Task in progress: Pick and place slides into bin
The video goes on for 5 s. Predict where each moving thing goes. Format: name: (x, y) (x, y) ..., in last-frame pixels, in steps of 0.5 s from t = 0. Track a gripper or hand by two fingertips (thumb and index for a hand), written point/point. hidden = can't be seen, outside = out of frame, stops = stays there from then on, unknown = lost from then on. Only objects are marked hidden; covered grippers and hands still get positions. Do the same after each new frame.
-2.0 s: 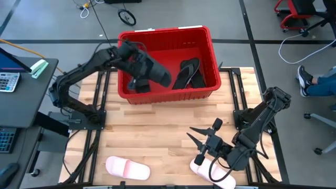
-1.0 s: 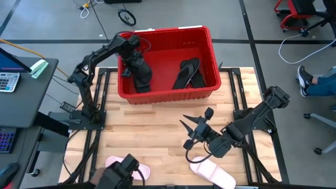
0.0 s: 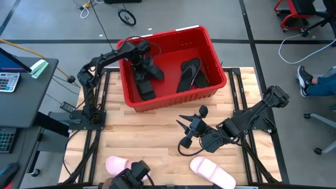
hand on the left: (116, 185)/(111, 178) (125, 186)/(130, 175) outside outside outside outside outside outside outside outside outside
robot's left gripper: (146, 75)/(146, 78) (148, 72)/(148, 78) (160, 52)/(163, 59) (154, 61)/(156, 68) (155, 72)/(156, 79) (156, 74)/(156, 81) stops

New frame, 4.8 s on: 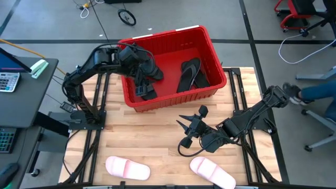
robot's left gripper: (155, 74)/(155, 82) (155, 74)/(155, 82) (154, 73)/(154, 81) (151, 67)/(152, 74) (152, 66)/(154, 73) (153, 66)/(155, 72) (153, 66)/(156, 71) (154, 74)/(156, 79) (144, 116)/(146, 120) (147, 149)/(151, 152) (164, 160)/(167, 164)
robot's right gripper: (176, 120)/(179, 116) (176, 120)/(179, 116) (176, 120)/(179, 116) (176, 120)/(179, 116) (175, 117)/(178, 113) (179, 111)/(182, 107) (191, 93)/(194, 90) (205, 83)/(207, 79) (195, 99)/(196, 95) (217, 144)/(217, 139) (217, 172)/(220, 168)

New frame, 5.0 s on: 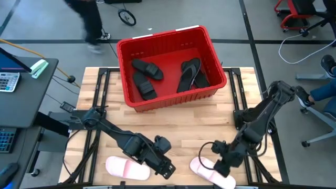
pink slide sandal: (213, 173) (213, 173) (213, 173) (205, 163) (197, 158) (193, 161) (192, 164) (191, 164) (190, 163) (195, 128) (191, 79)
robot's left gripper: (164, 160)/(167, 164) (163, 163)/(166, 167) (164, 161)/(167, 165) (165, 160)/(167, 164) (165, 160)/(167, 163) (166, 158)/(168, 161) (166, 159)/(168, 162) (166, 159)/(168, 162) (166, 159)/(168, 161) (168, 158)/(169, 159) (177, 140)/(178, 141)
robot's right gripper: (217, 172)/(220, 168) (217, 174)/(221, 173) (210, 172)/(214, 171) (201, 161)/(204, 161) (195, 156)/(197, 155) (195, 159)/(195, 158) (194, 166)/(198, 162) (190, 170)/(193, 166) (188, 170)/(189, 169) (190, 146)/(190, 146) (193, 83)/(193, 83)

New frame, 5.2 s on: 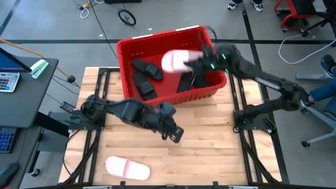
pink slide sandal: (186, 61) (181, 54) (180, 53) (177, 56) stops
robot's left gripper: (178, 128)/(178, 128) (172, 96)/(172, 96) (172, 89)/(172, 90) (172, 89)/(172, 90) (172, 90)/(172, 90) (171, 112)/(173, 113) (152, 141)/(156, 142) (126, 166)/(131, 169) (112, 165)/(116, 168) (121, 173)/(125, 174) (124, 169)/(128, 170)
robot's right gripper: (184, 63)/(184, 63) (174, 49)/(174, 49) (175, 51)/(176, 51) (174, 55)/(176, 55) (174, 47)/(177, 46) (181, 52)/(182, 49) (190, 79)/(189, 74) (194, 104)/(192, 99) (194, 119)/(193, 113) (197, 130)/(196, 124) (198, 131)/(196, 125)

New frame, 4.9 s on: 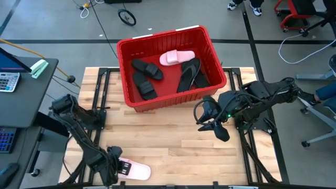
pink slide sandal: (129, 168) (143, 169) (143, 169) (143, 169) (144, 170) (145, 169) (146, 169) (147, 168) (149, 167) (151, 166) (154, 165)
robot's left gripper: (119, 167)/(123, 168) (135, 163)/(139, 165) (134, 167)/(137, 169) (131, 159)/(134, 160) (135, 161)/(138, 162) (137, 165)/(140, 166) (134, 161)/(138, 163) (135, 157)/(141, 160) (141, 162)/(145, 165) (143, 163)/(146, 165) (151, 160)/(151, 160)

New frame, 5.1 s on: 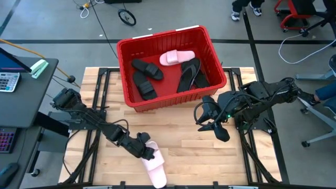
pink slide sandal: (154, 164) (170, 154) (173, 79) (167, 77) (170, 78) (172, 80) stops
robot's left gripper: (152, 160)/(153, 160) (165, 147)/(165, 147) (169, 78)/(169, 78) (166, 70)/(166, 70) (166, 73)/(166, 73) (165, 72)/(168, 72) (168, 57)/(172, 57) (154, 41)/(157, 44) (134, 69)/(137, 72) (128, 93)/(131, 96) (134, 104)/(136, 108)
robot's right gripper: (198, 131)/(196, 125) (198, 132)/(196, 125) (208, 144)/(206, 137) (203, 134)/(203, 128) (202, 132)/(202, 125) (202, 131)/(202, 124) (205, 120)/(206, 113) (233, 92)/(233, 86) (228, 106)/(226, 100) (231, 115)/(227, 110) (225, 120)/(221, 115)

